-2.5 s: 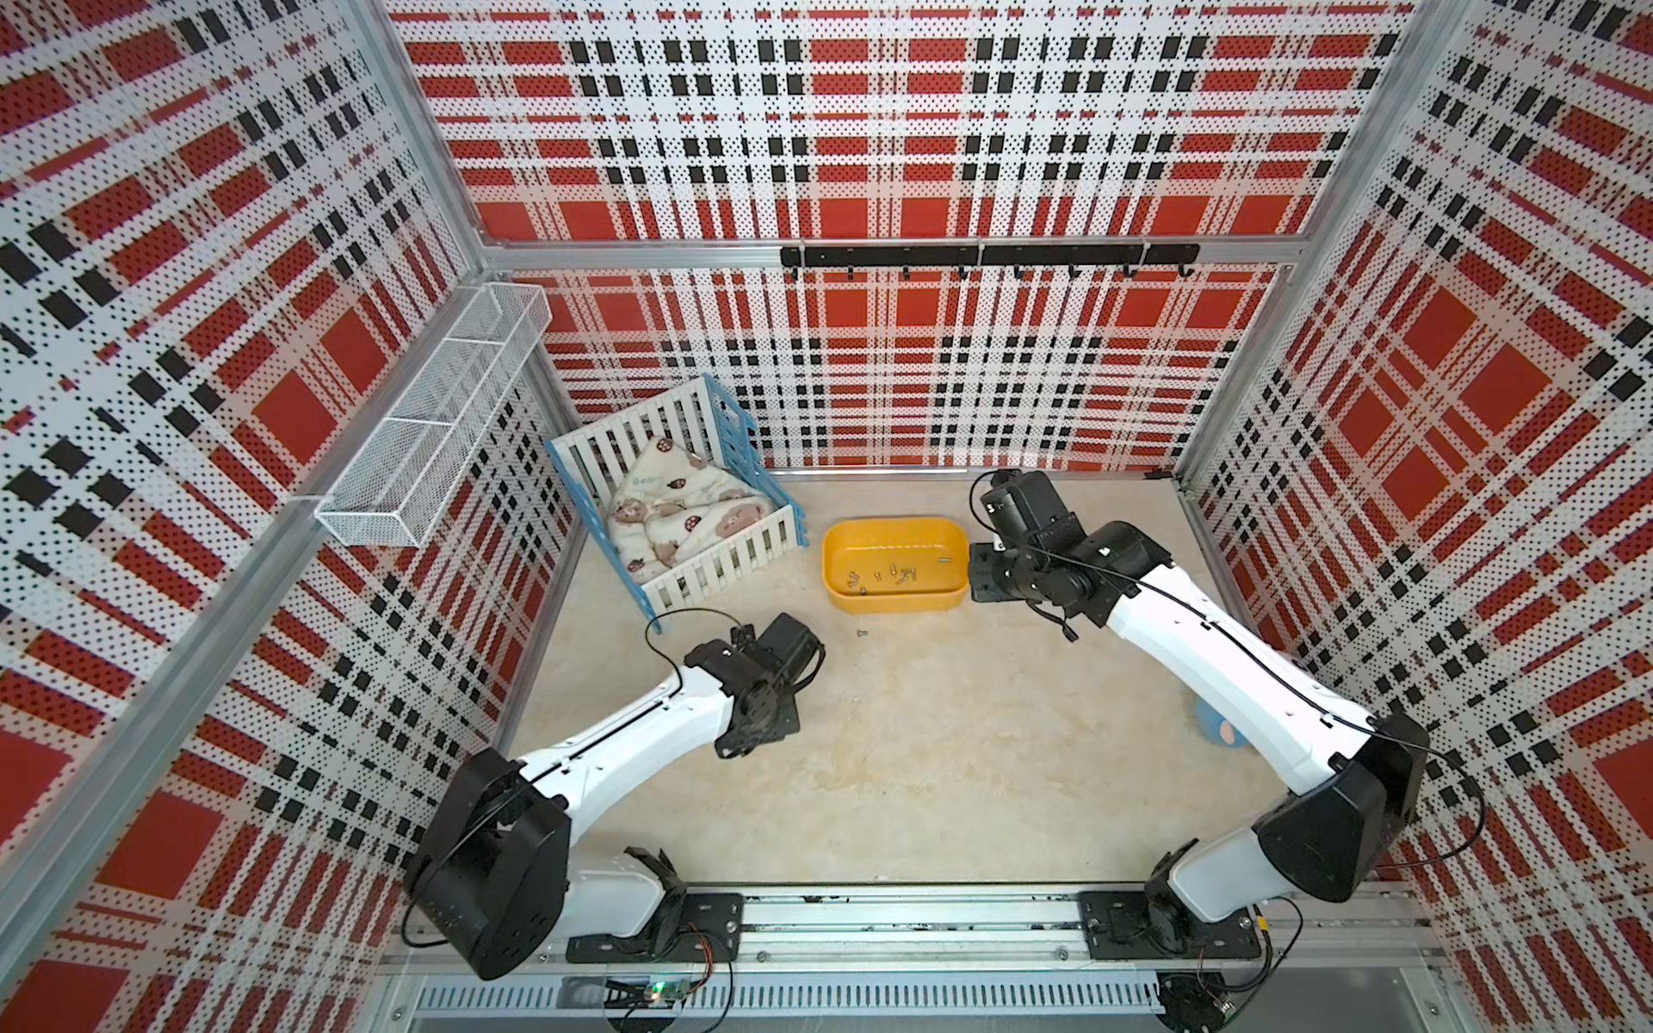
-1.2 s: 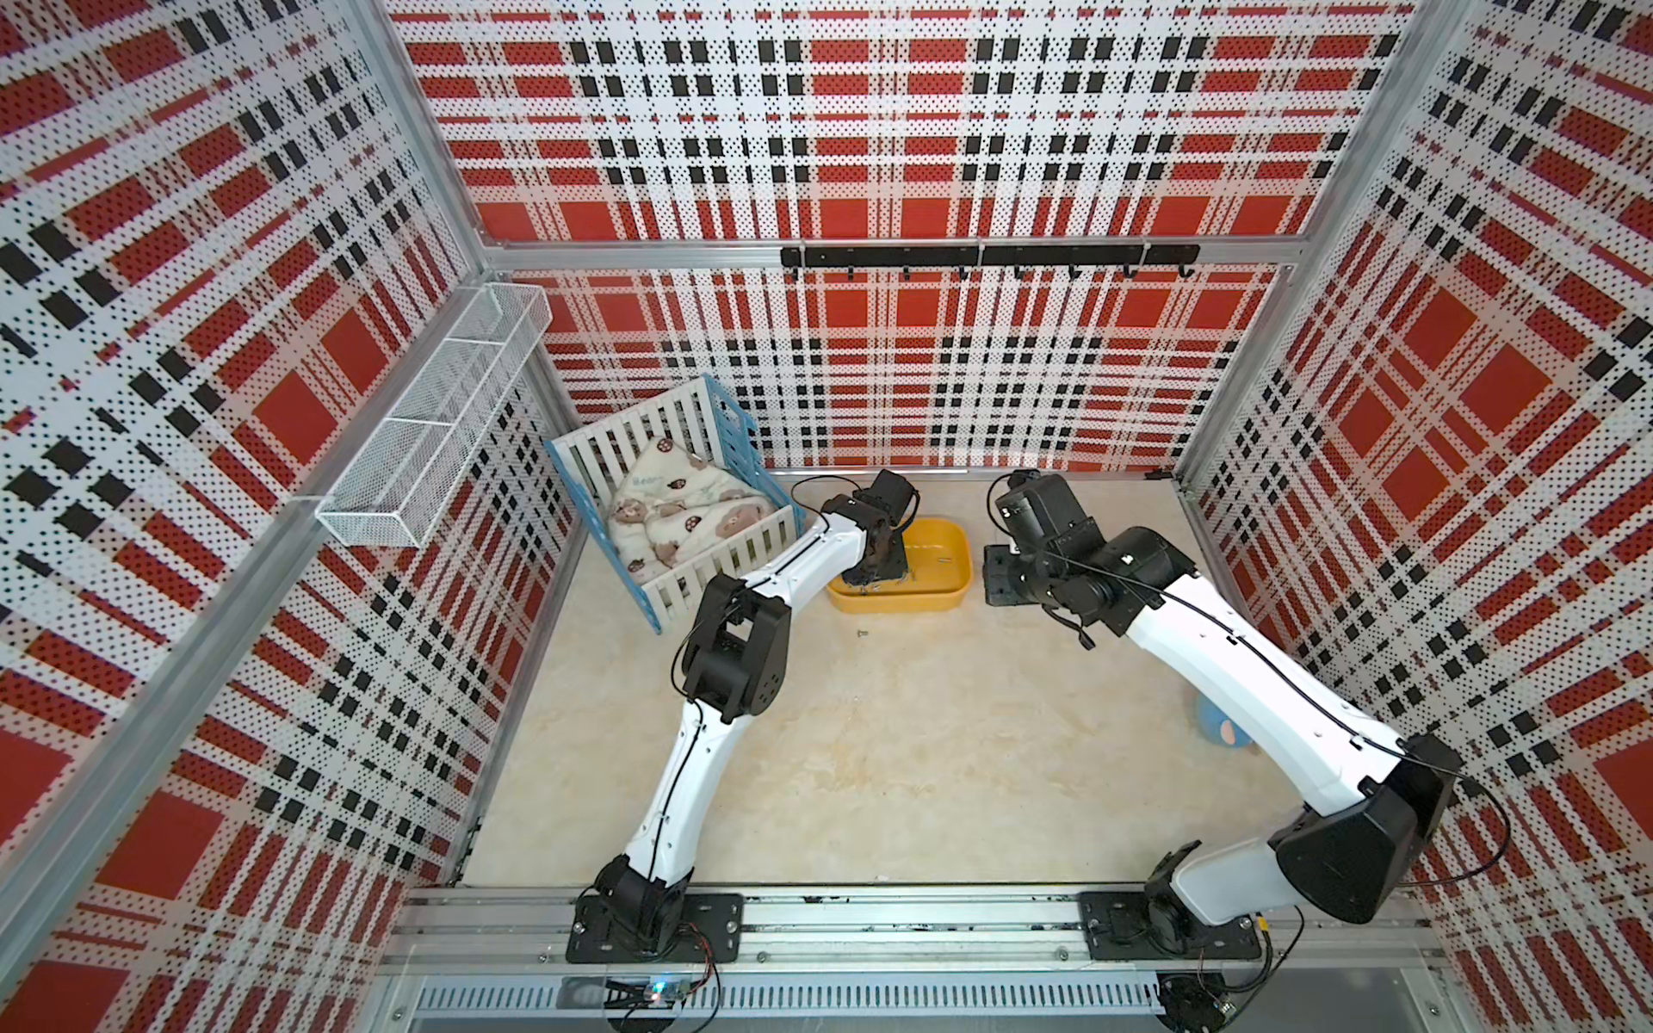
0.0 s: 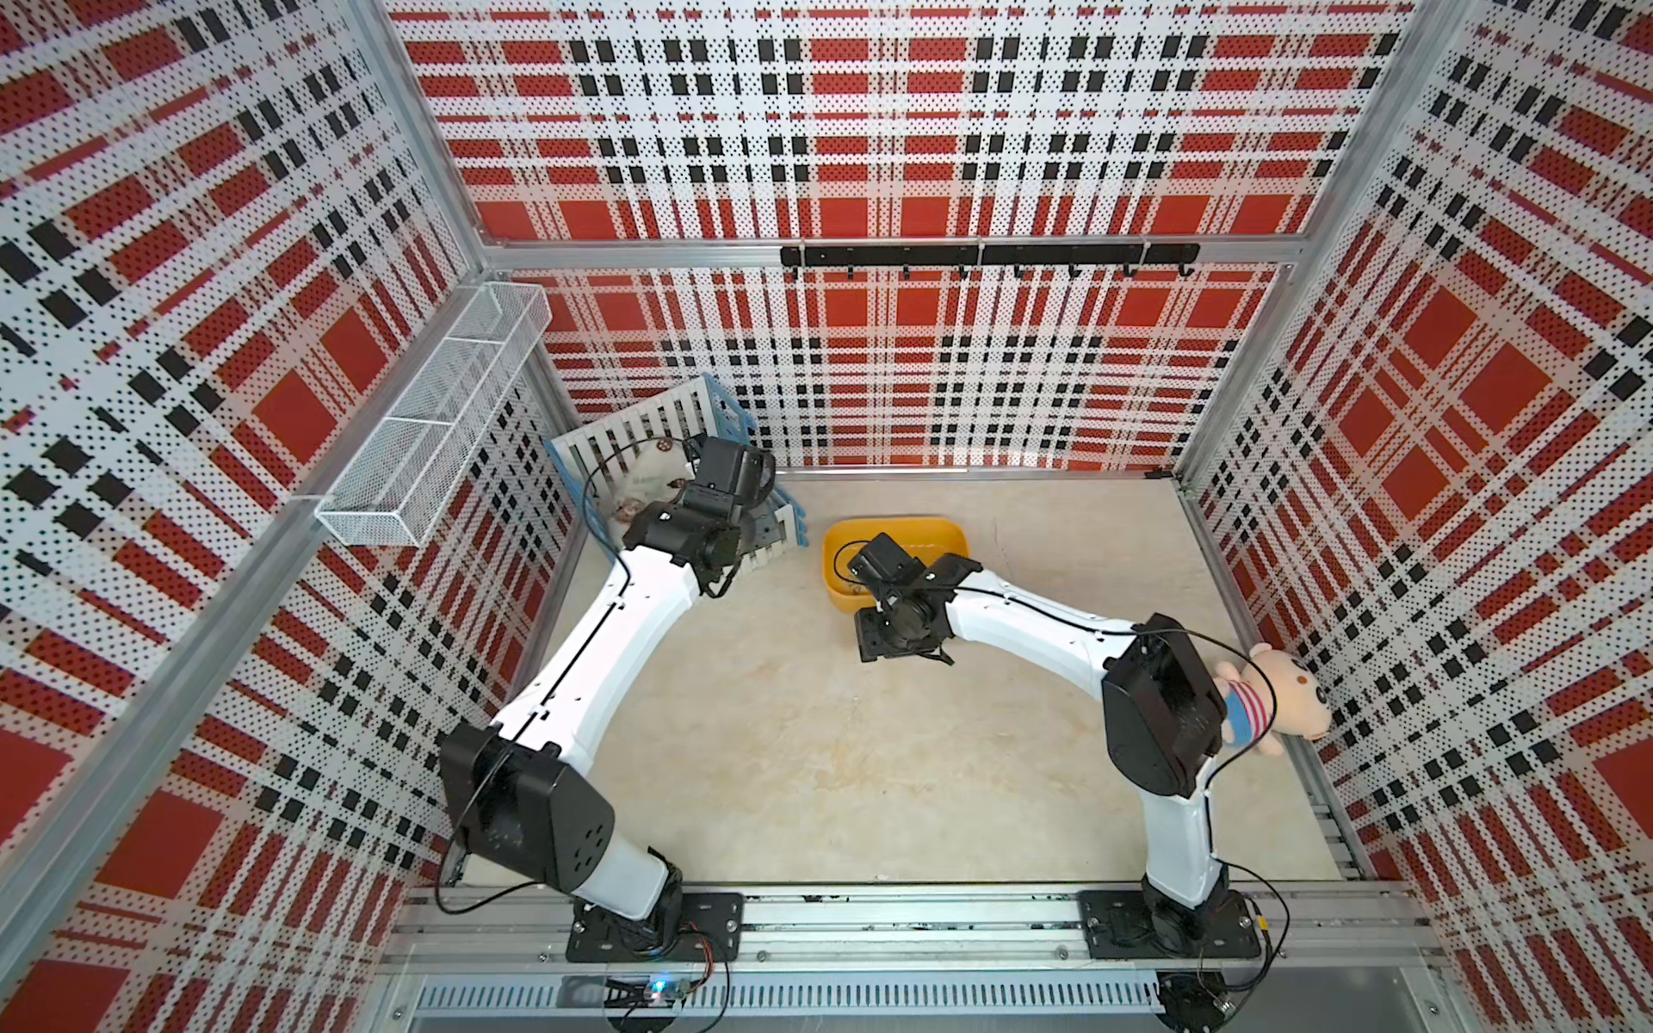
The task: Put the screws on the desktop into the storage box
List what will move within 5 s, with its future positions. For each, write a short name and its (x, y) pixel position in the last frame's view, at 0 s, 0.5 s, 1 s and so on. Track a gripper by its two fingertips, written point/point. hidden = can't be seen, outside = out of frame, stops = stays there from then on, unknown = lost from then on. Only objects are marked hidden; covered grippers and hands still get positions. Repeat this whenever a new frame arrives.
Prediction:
left gripper: (731, 550)/(770, 537) (687, 584)/(726, 568) (681, 590)/(721, 575) (674, 597)/(715, 581) stops
right gripper: (878, 656)/(894, 653) (860, 648)/(876, 646) (859, 643)/(874, 640) (858, 638)/(873, 635) (858, 640)/(868, 638) (858, 638)/(865, 635) (860, 637)/(868, 634) (862, 636)/(871, 633) (863, 627)/(876, 624) (844, 638)/(861, 634) (834, 647)/(852, 642)

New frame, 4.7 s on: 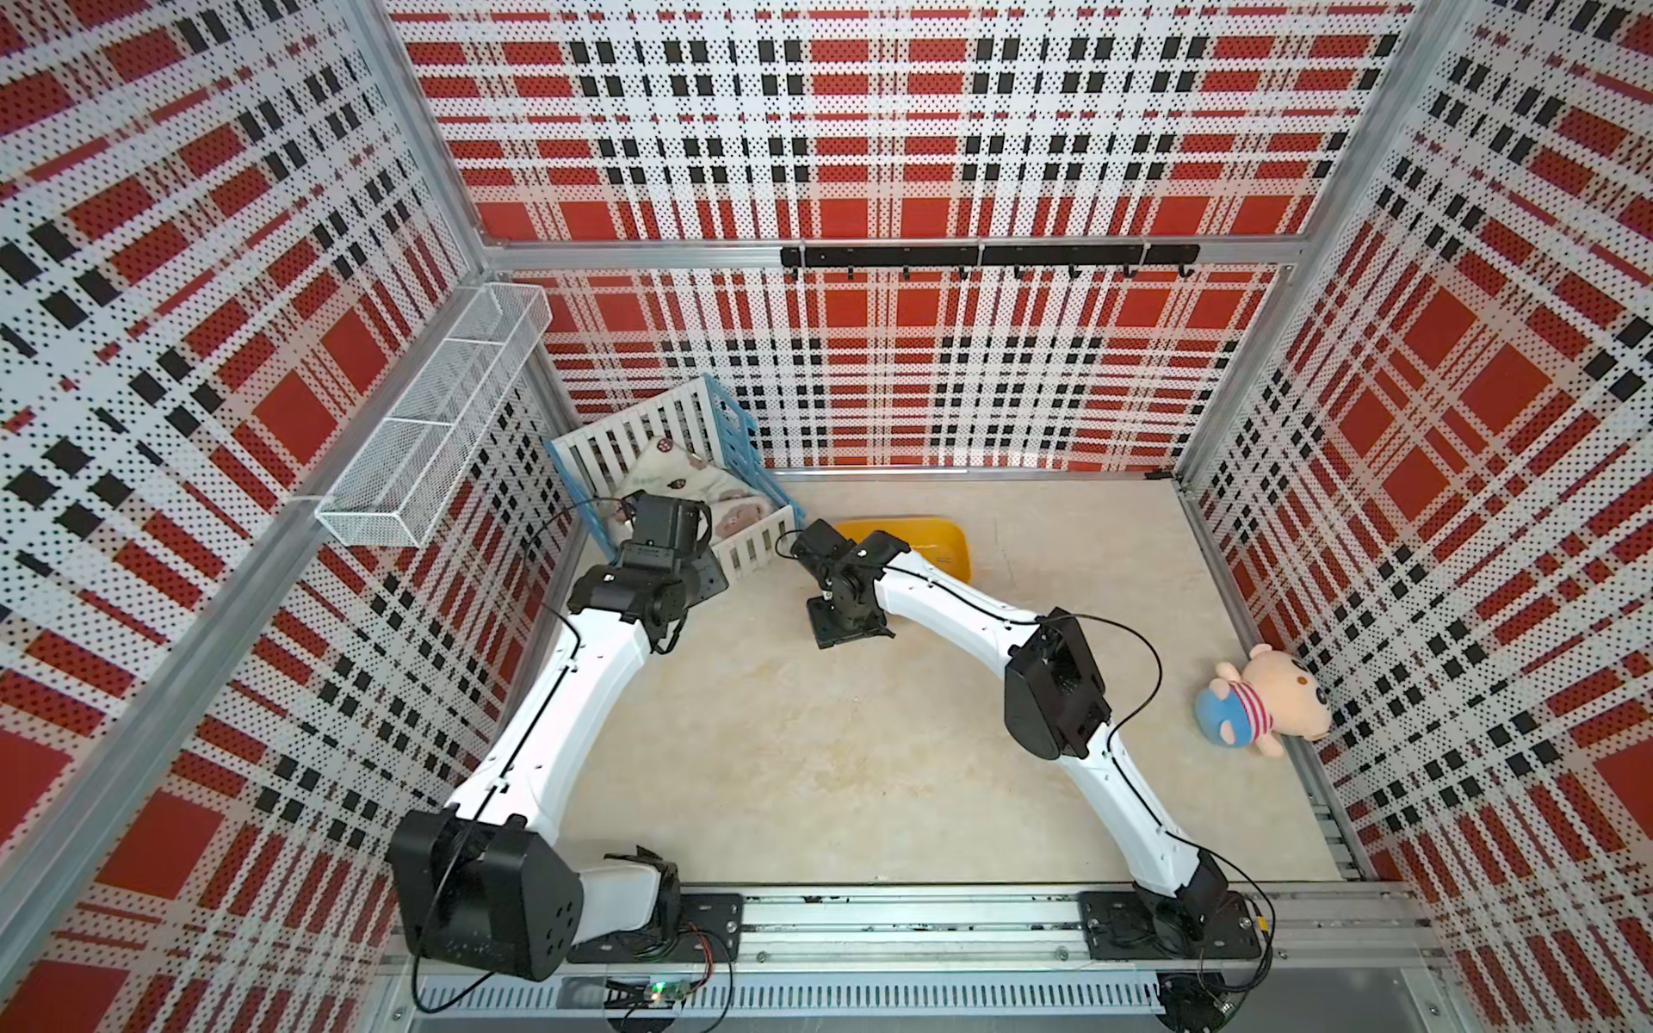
left gripper: (671, 604)/(713, 589) (669, 607)/(710, 591) (669, 607)/(710, 591) (669, 607)/(710, 591) (669, 607)/(710, 591) (669, 607)/(710, 591) (669, 607)/(710, 591) (666, 610)/(710, 594) (664, 612)/(708, 597) (641, 602)/(687, 591) (579, 620)/(646, 597)
right gripper: (834, 646)/(852, 640) (834, 648)/(852, 643) (845, 643)/(852, 640) (847, 641)/(854, 638) (850, 636)/(857, 633) (858, 623)/(866, 620) (904, 568)/(912, 566) (922, 574)/(931, 571) (925, 578)/(938, 576) (1015, 584)/(1028, 568) (1064, 602)/(1149, 602)

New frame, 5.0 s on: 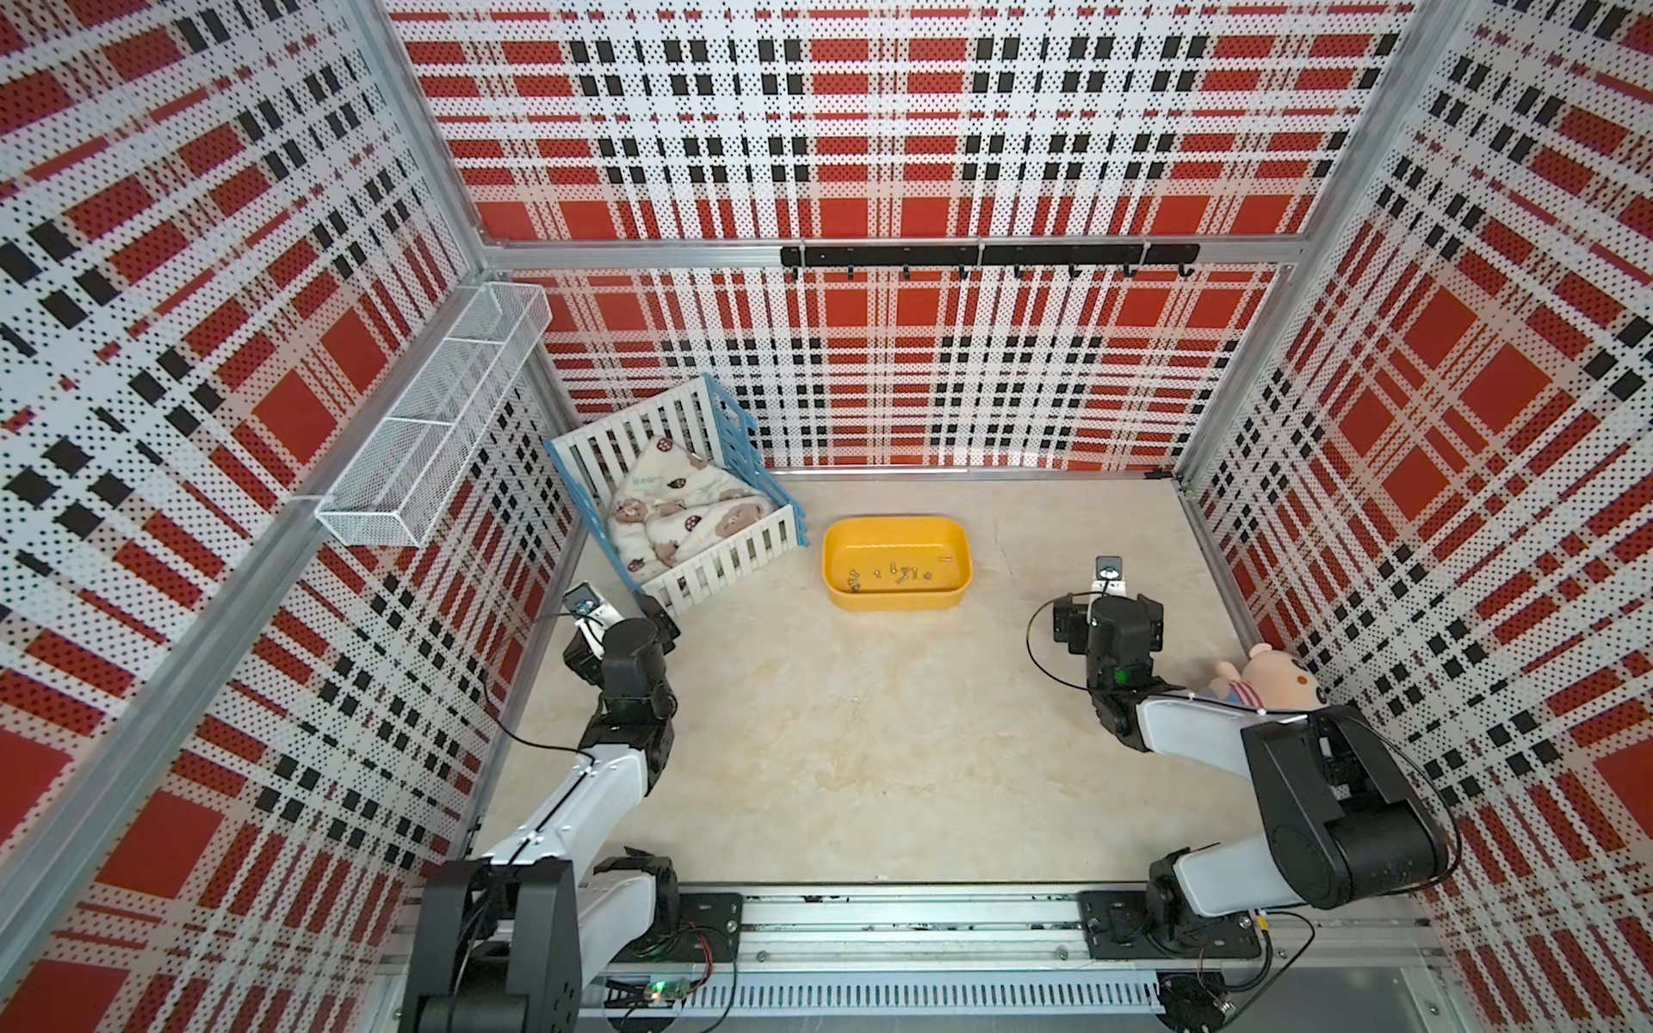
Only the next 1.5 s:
left gripper: (579, 620)/(646, 597) (587, 641)/(644, 623) (623, 594)/(688, 586) (625, 594)/(690, 586)

